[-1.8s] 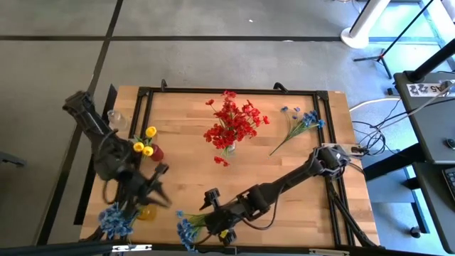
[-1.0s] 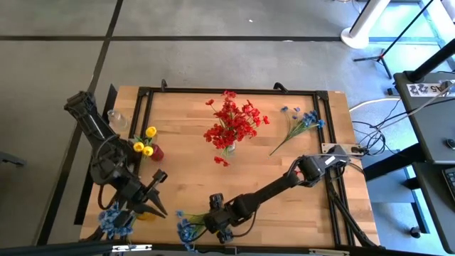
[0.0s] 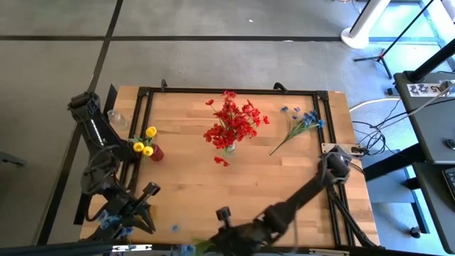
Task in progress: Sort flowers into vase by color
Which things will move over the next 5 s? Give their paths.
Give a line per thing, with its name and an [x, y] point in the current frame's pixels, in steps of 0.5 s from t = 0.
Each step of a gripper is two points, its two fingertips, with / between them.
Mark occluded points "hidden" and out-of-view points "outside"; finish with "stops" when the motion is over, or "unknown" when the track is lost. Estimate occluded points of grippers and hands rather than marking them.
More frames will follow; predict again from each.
blue flower bunch: [193, 248] [177, 230] [160, 213] [163, 207] [165, 202] [168, 196] [171, 198] [160, 192] [145, 187] [122, 188] [121, 188]
robot's left gripper: [154, 232]/[152, 233] [169, 218]/[168, 220] [178, 215]/[176, 219] [187, 199]/[183, 212] [188, 198]/[184, 211] [195, 192]/[192, 205] [194, 195]/[192, 203] [185, 195]/[185, 195] [154, 195]/[154, 196] [134, 198]/[134, 198] [138, 199]/[138, 200]
robot's right gripper: [210, 238]/[210, 237] [192, 247]/[191, 246] [180, 212]/[180, 210] [187, 213]/[188, 212] [190, 210]/[190, 209] [188, 201]/[189, 199] [188, 199]/[190, 192] [192, 220]/[195, 204] [207, 222]/[212, 208] [207, 219]/[213, 204] [207, 217]/[212, 203]

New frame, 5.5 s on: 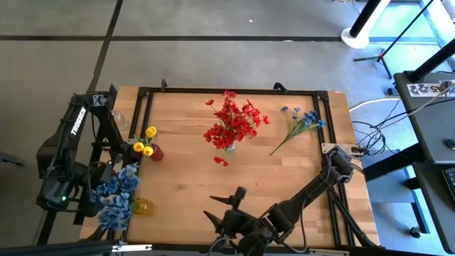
blue flower bunch: [118, 215] [119, 214] [108, 226] [104, 234] [110, 231] [119, 225] [129, 220] [139, 218] [142, 216] [147, 216] [145, 222]
blue flower bunch: [121, 187] [122, 190] [124, 197] [121, 207] [118, 215] [125, 215] [135, 213] [142, 210] [144, 209] [149, 203] [148, 209]
yellow glass vase: [142, 207] [143, 208] [136, 221] [133, 226] [139, 223] [152, 215] [162, 210] [168, 208] [167, 208] [165, 209] [164, 211]
robot's left gripper: [133, 193]/[133, 193] [132, 195]/[132, 195] [137, 199]/[136, 202] [132, 211]/[132, 211] [128, 214]/[128, 214] [136, 213]/[136, 213] [145, 208]/[145, 208] [149, 207]/[149, 207] [152, 204]/[152, 204] [160, 199]/[160, 200] [158, 202]/[156, 211]

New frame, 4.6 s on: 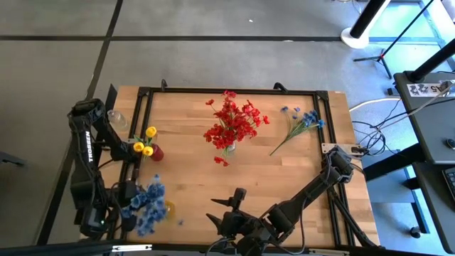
blue flower bunch: [149, 215] [144, 223] [142, 226] [140, 224] [140, 226] [135, 236] [135, 237] [135, 238] stops
blue flower bunch: [151, 202] [148, 210] [153, 205] [153, 199] [152, 204] [152, 211] [151, 216] [150, 219] stops
yellow glass vase: [165, 210] [164, 212] [162, 214] [161, 215] [161, 217] [161, 225] stops
robot's left gripper: [160, 199]/[160, 200] [155, 204]/[153, 214] [157, 199]/[155, 209] [145, 204]/[143, 214] [148, 207]/[146, 210] [148, 210]/[146, 215] [149, 211]/[146, 219] [133, 218]/[128, 226] [146, 205]/[139, 213] [170, 171]/[168, 181] [183, 170]/[184, 180]
robot's right gripper: [207, 212]/[212, 199] [206, 212]/[212, 199] [209, 212]/[213, 199] [212, 212]/[216, 198] [213, 213]/[217, 200] [212, 214]/[216, 200] [186, 231]/[187, 216] [179, 228]/[179, 214] [193, 232]/[195, 217] [230, 209]/[235, 196] [270, 137]/[281, 129]

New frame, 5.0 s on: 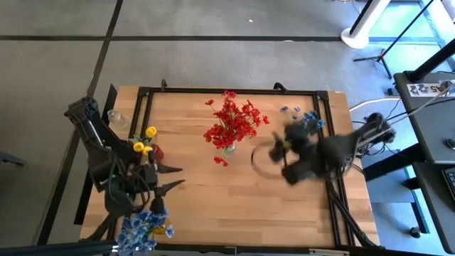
blue flower bunch: [299, 126] [299, 126] [299, 126] [298, 124] [294, 106] [290, 96] [261, 151] [237, 202] [232, 212] [225, 203] [209, 203]
robot's left gripper: [183, 170]/[184, 180] [182, 185]/[183, 194] [182, 182]/[184, 191] [177, 171]/[178, 181] [175, 173]/[176, 183] [177, 178]/[176, 188] [195, 192]/[195, 203] [217, 200]/[216, 217] [233, 199]/[232, 218] [242, 196]/[238, 214] [235, 202]/[235, 203]
robot's right gripper: [270, 137]/[281, 129] [295, 123]/[305, 124] [291, 129]/[299, 133] [289, 129]/[295, 133] [292, 117]/[293, 117] [286, 109]/[286, 109] [270, 149]/[270, 148] [240, 211]/[240, 210] [237, 212]/[237, 212] [229, 199]/[229, 198] [229, 201]/[229, 196]

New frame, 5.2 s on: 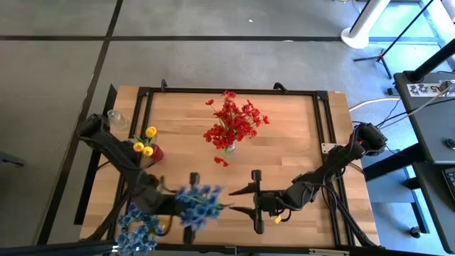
blue flower bunch: [137, 240] [137, 240] [137, 240] [137, 240] [137, 240] [137, 240] [137, 240] [137, 240] [137, 240] [144, 238] [150, 235]
blue flower bunch: [144, 220] [144, 220] [144, 220] [144, 220] [144, 220] [144, 220] [144, 220] [144, 220] [144, 220] [147, 219] [152, 217]
blue flower bunch: [200, 206] [128, 221] [146, 226] [165, 230] [160, 222] [156, 223] [149, 224] [148, 223] [153, 220] [156, 215] [160, 213]
yellow glass vase: [160, 225] [160, 225] [160, 225] [160, 225] [160, 225] [159, 227] [156, 228] [156, 228] [156, 228] [164, 225] [169, 222]
robot's left gripper: [224, 207]/[224, 208] [159, 225]/[158, 226] [154, 249]/[153, 250] [177, 239]/[177, 240] [167, 224]/[167, 225] [164, 228]/[163, 229] [155, 232]/[155, 233] [155, 233]/[155, 233] [160, 228]/[159, 229] [167, 219]/[167, 220] [170, 216]/[170, 216]
robot's right gripper: [229, 207]/[229, 196] [238, 220]/[238, 201] [235, 213]/[237, 194] [235, 213]/[236, 195] [235, 210]/[236, 193] stops

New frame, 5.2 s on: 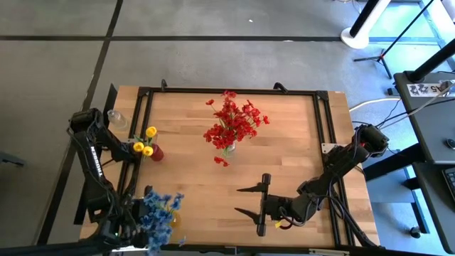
blue flower bunch: [152, 235] [154, 240] [154, 240] [158, 242] [158, 242] [158, 243] [158, 242] [158, 235] [158, 237] [157, 234] [156, 232]
blue flower bunch: [154, 216] [156, 223] [156, 223] [158, 222] [159, 223] [159, 224] [159, 223] [159, 218] [161, 220] [158, 218] [155, 217]
blue flower bunch: [161, 213] [166, 220] [168, 218] [171, 210] [173, 213] [171, 215] [168, 215] [168, 208] [173, 213] [173, 210] [173, 208]
robot's left gripper: [172, 216]/[172, 216] [176, 222]/[175, 225] [174, 223]/[171, 233] [174, 210]/[171, 221] [172, 218]/[171, 224] [176, 229]/[176, 230] [170, 221]/[169, 226] [165, 207]/[163, 215] [167, 214]/[166, 215] [171, 207]/[168, 215] [184, 164]/[183, 169]
robot's right gripper: [234, 208]/[237, 191] [234, 208]/[237, 191] [234, 208]/[237, 191] [234, 208]/[237, 191] [234, 208]/[237, 191] [234, 208]/[237, 191] [235, 206]/[237, 189] [235, 206]/[237, 189] [235, 206]/[237, 189] [235, 206]/[237, 189] [228, 200]/[230, 184]

